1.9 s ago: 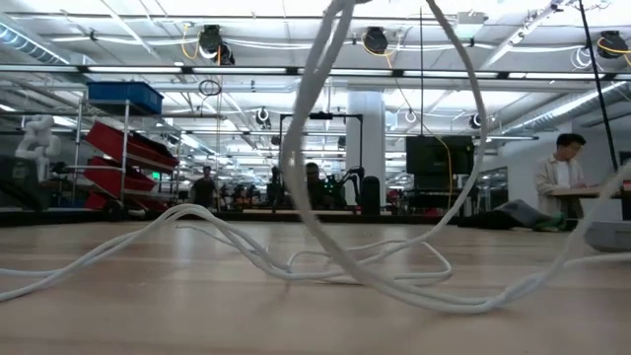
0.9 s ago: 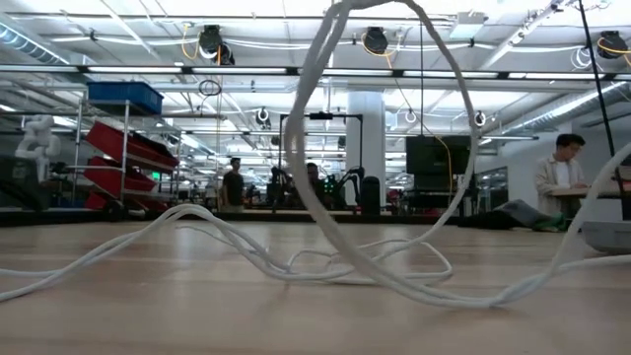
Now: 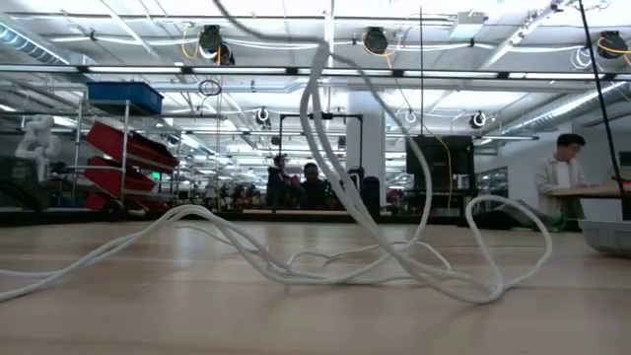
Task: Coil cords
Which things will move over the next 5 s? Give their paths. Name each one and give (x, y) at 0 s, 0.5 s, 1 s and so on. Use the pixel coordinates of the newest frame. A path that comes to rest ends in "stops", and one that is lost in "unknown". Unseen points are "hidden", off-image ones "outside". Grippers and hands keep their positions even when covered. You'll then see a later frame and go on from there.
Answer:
white cord: (329, 219) (325, 221) (317, 223) (318, 222) (317, 222) (314, 225) (310, 230) (294, 239) (291, 239) (271, 237) (261, 233)

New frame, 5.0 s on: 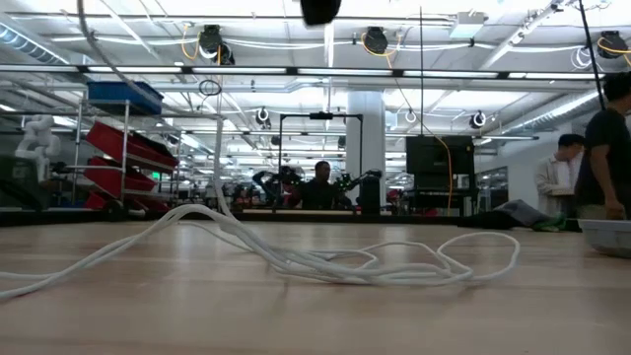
white cord: (261, 233) (264, 233) (271, 234) (277, 236) (289, 230) (308, 215) (334, 193) (325, 195) (305, 202) (284, 209) (274, 208)

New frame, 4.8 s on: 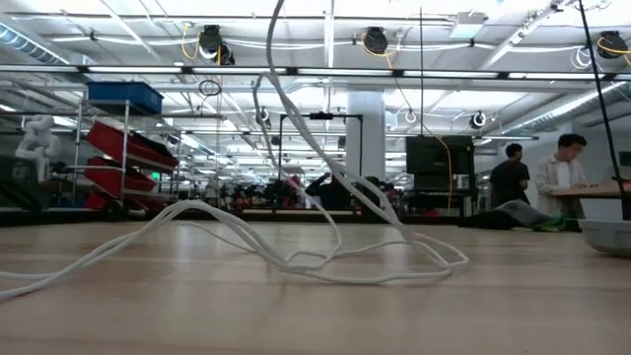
white cord: (272, 213) (278, 202) (295, 185) (303, 184) (308, 188) (315, 186) (305, 194) (294, 202) stops

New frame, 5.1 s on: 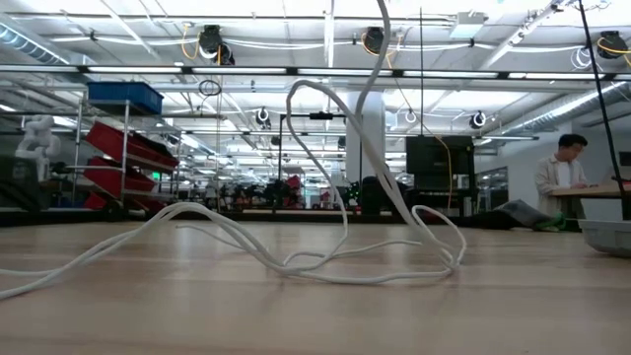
white cord: (291, 205) (288, 201) (278, 210) (268, 219) (274, 203) (273, 202) (279, 199) (290, 194) (292, 190) (274, 186) (264, 184)

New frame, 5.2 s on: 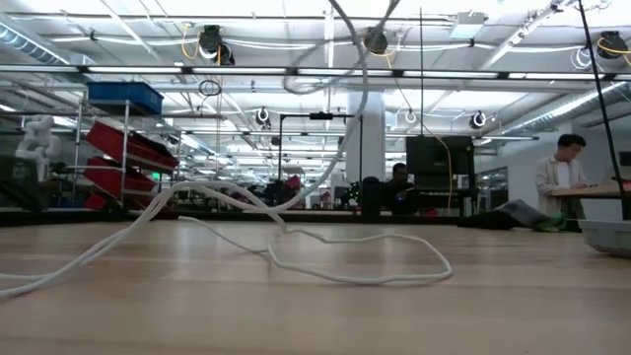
white cord: (260, 183) (252, 197) (244, 211) (237, 219) (235, 218) (233, 217) (229, 215) (229, 211) (229, 206) (227, 210) (227, 211)

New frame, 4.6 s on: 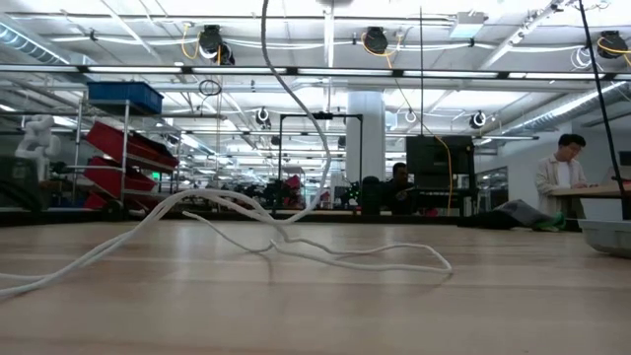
white cord: (227, 211) (227, 211) (227, 210) (229, 199) (226, 198) (220, 205) (222, 206) (221, 206) (218, 204) (215, 201) (211, 197)

